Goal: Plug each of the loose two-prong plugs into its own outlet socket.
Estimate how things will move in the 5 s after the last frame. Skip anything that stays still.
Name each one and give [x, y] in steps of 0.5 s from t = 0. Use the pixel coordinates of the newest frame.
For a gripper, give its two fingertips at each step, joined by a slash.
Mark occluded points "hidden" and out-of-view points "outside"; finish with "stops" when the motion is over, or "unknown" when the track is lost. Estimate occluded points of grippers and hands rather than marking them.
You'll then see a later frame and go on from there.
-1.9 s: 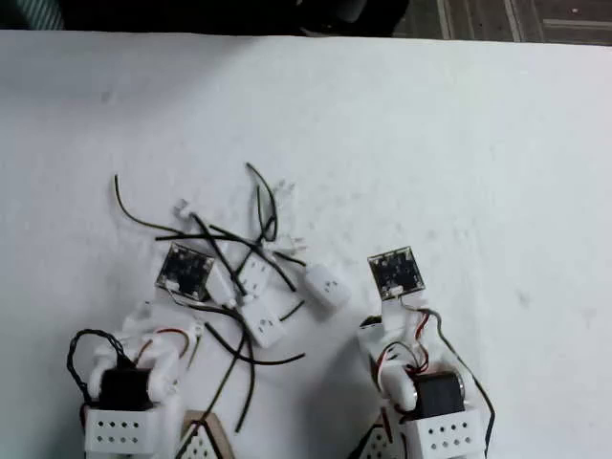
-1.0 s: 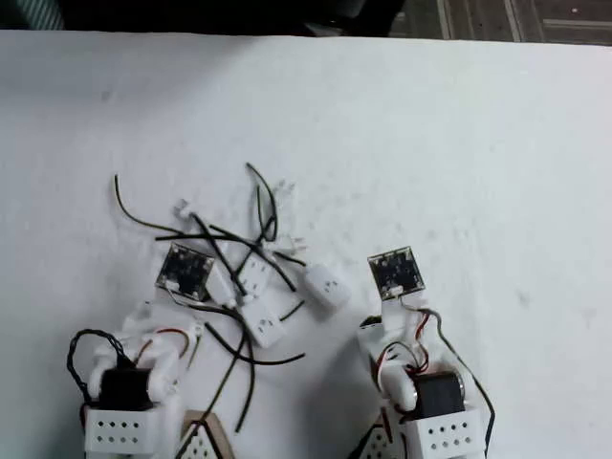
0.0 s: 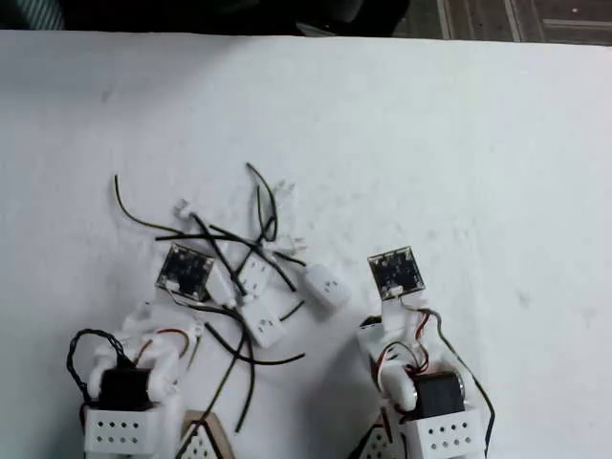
white two-prong plug with black cord: [185, 209] [185, 209] [185, 209] [185, 209] hidden [197, 186] hidden hidden [202, 174] stops
left gripper: [182, 282]/[193, 286] [170, 269]/[183, 274] [165, 256]/[181, 269] [177, 250]/[201, 283] [200, 265]/[229, 302] [198, 264]/[224, 289] [177, 253]/[196, 269] [223, 254]/[242, 273] [229, 256]/[248, 275] [247, 258]/[265, 274] [247, 254]/[268, 275]

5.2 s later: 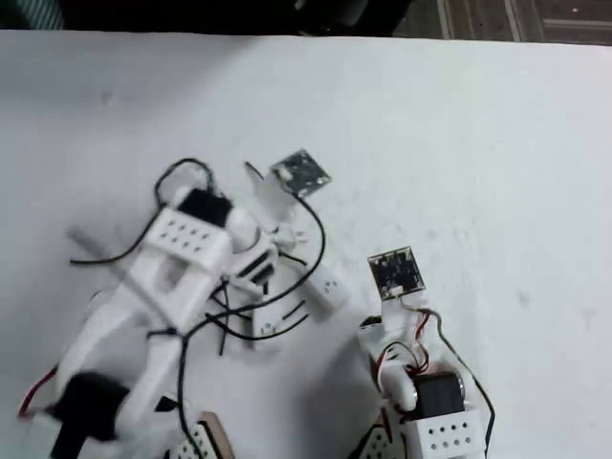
white outlet socket with black cord: [326, 285] [326, 285] [326, 285] [326, 285] [326, 285] [329, 280] [332, 275] [327, 271] [319, 266] [318, 256] [318, 256]
white two-prong plug with black cord: [286, 237] [286, 237] [286, 237] [287, 237] [288, 236] [291, 231] [295, 225] [295, 221] [292, 218] [288, 216] [285, 211]
left gripper: [243, 251]/[266, 276] [229, 250]/[259, 285] [242, 254]/[266, 280] [249, 263]/[266, 282] [255, 273]/[266, 285] [251, 268]/[262, 281] [246, 263]/[258, 276] [209, 275]/[221, 289] [155, 298]/[165, 312] [124, 307]/[134, 322] [128, 285]/[139, 302]
right gripper: [384, 292]/[396, 289] [386, 291]/[397, 289] [390, 291]/[401, 288] [393, 290]/[405, 287] [397, 290]/[408, 287] [397, 290]/[408, 287] [397, 290]/[408, 287] [397, 290]/[408, 287] [402, 289]/[413, 286] [409, 286]/[423, 282] [350, 291]/[368, 279]

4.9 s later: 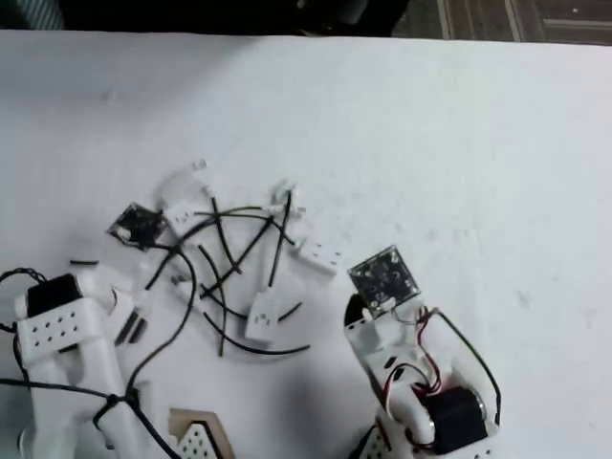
white outlet socket with black cord: [263, 315] [263, 315] [263, 315] hidden hidden hidden hidden hidden [359, 297] [367, 298] [367, 298]
white outlet socket with black cord: [181, 216] [181, 214] [181, 214] [181, 214] [181, 214] [181, 214] [183, 212] [188, 206] [197, 209] [206, 216] hidden
white two-prong plug with black cord: [190, 295] [190, 295] [190, 295] [190, 295] hidden hidden hidden hidden hidden [403, 239] [396, 257]
white two-prong plug with black cord: [285, 210] [283, 211] [283, 213] [283, 213] [283, 213] [283, 213] [283, 213] hidden hidden [359, 223] [364, 224]
left gripper: [129, 292]/[140, 311] [122, 260]/[135, 267] [97, 195]/[110, 196] [76, 163]/[89, 161] [73, 161]/[85, 159] [73, 161]/[85, 159] [73, 161]/[85, 159] [73, 161]/[85, 159] [78, 149]/[92, 150] [118, 158]/[135, 168] [199, 226]/[220, 248]
right gripper: [363, 292]/[381, 281] [298, 287]/[317, 270] [259, 295]/[282, 268] [218, 304]/[243, 275] [199, 316]/[221, 287] [205, 313]/[222, 291] [234, 286]/[245, 275] [282, 256]/[294, 247] [365, 236]/[378, 229] [428, 230]/[447, 225] [448, 238]/[475, 232]

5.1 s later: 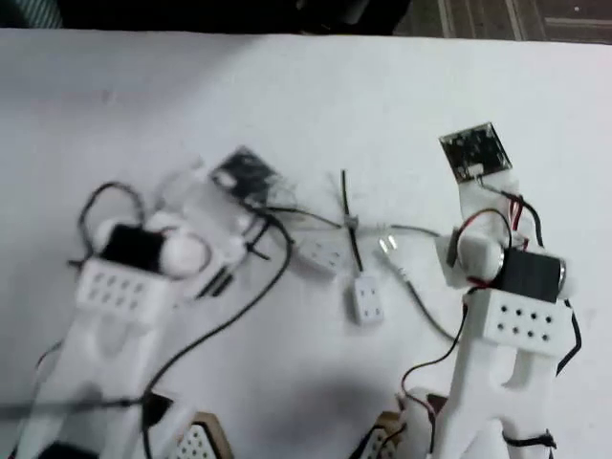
white two-prong plug with black cord: [365, 225] [365, 225] [365, 225] [365, 225] [365, 225] [365, 225] [365, 225] [365, 224] [366, 218] [369, 207] [383, 200]
left gripper: [215, 239]/[237, 264] [235, 277]/[256, 297] [241, 288]/[258, 306] [250, 282]/[265, 297] [246, 273]/[266, 290] [195, 257]/[215, 279] [162, 257]/[182, 277] [158, 268]/[179, 283] [160, 270]/[181, 286] stops
right gripper: [451, 239]/[480, 233] [447, 247]/[476, 241] [447, 247]/[476, 241] [447, 247]/[476, 241] [445, 250]/[474, 244] [434, 248]/[462, 243] [409, 233]/[438, 232] [381, 213]/[409, 221] [369, 204]/[386, 223] [374, 202]/[384, 212] [387, 200]/[399, 205]

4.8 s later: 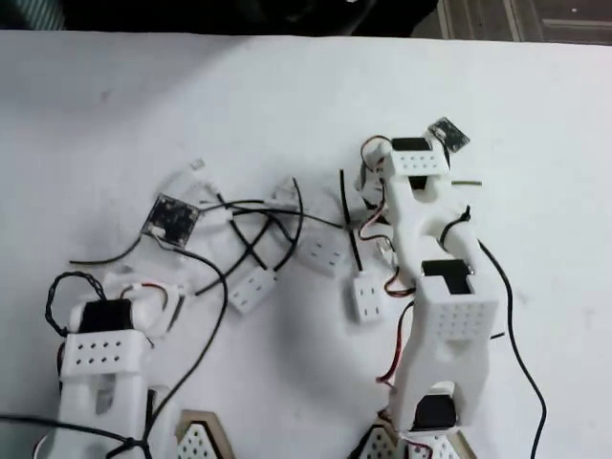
white outlet socket with black cord: [367, 298] [367, 298] [367, 298] [367, 298] [367, 298] [367, 298] [367, 298] [367, 298] [365, 301] [362, 307] [361, 311]
white two-prong plug with black cord: [375, 196] [394, 206] hidden hidden hidden hidden hidden hidden hidden hidden hidden
right gripper: [379, 195]/[389, 205] [400, 207]/[413, 207] [430, 229]/[443, 224] [430, 238]/[443, 232] [436, 251]/[448, 246] [444, 261]/[456, 255] [435, 254]/[447, 248] [389, 258]/[402, 252] [357, 270]/[369, 263] [356, 279]/[368, 272] [355, 277]/[368, 269]

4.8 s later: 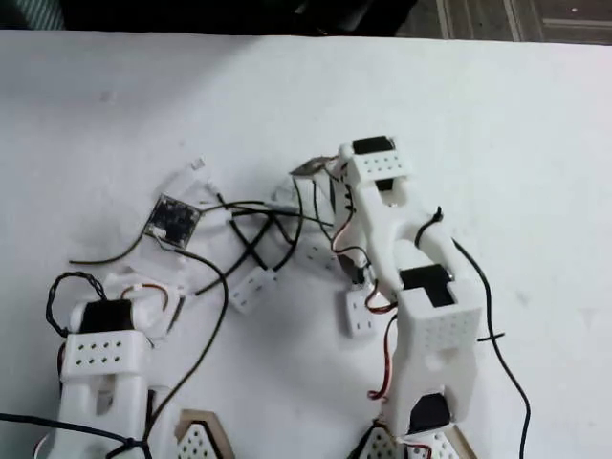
white two-prong plug with black cord: hidden hidden hidden hidden hidden [283, 279] [286, 272] [292, 260] [265, 251] [252, 243] [253, 245]
left gripper: [162, 273]/[182, 289] [159, 271]/[180, 287] [172, 263]/[194, 282] [197, 254]/[218, 276] [225, 254]/[244, 278] [240, 261]/[258, 280] [198, 254]/[218, 270] [117, 239]/[142, 251] [115, 246]/[140, 259] stops
right gripper: [358, 283]/[370, 276] [351, 267]/[364, 259] [307, 261]/[319, 251] [250, 261]/[261, 250] [244, 253]/[254, 243] [238, 265]/[249, 255] [243, 269]/[254, 258] [254, 268]/[266, 256] [237, 269]/[249, 257] [229, 267]/[241, 256] [230, 269]/[242, 258]

